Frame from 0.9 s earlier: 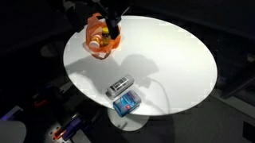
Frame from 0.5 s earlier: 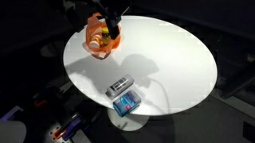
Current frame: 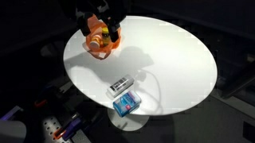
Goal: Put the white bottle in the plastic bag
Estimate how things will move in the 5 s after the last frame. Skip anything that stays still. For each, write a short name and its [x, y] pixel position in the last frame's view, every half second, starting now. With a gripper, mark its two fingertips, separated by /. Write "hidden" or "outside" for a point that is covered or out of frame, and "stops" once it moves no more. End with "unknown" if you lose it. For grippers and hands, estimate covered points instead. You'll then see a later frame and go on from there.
white bottle: [120, 86] [120, 86] [120, 86] [120, 86] [120, 86] [120, 85] [120, 84] [120, 83] [114, 64] [103, 42] [100, 41]
gripper: [115, 42]/[89, 36] [115, 63]/[96, 54] [119, 79]/[102, 69] [119, 82]/[103, 71] [122, 84]/[108, 73] [123, 88]/[109, 77] [122, 88]/[112, 80] [121, 84]/[114, 79] [118, 66]/[111, 62] [107, 41]/[98, 39] [104, 42]/[96, 39]

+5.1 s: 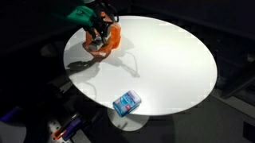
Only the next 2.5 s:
white bottle: [100, 41] [92, 35] [90, 36] [94, 38] [100, 42] [102, 44]
gripper: [104, 43]/[96, 40] [96, 36]/[87, 35] [94, 37]/[85, 36] [99, 39]/[90, 38] [103, 38]/[92, 37] [102, 36]/[87, 34]

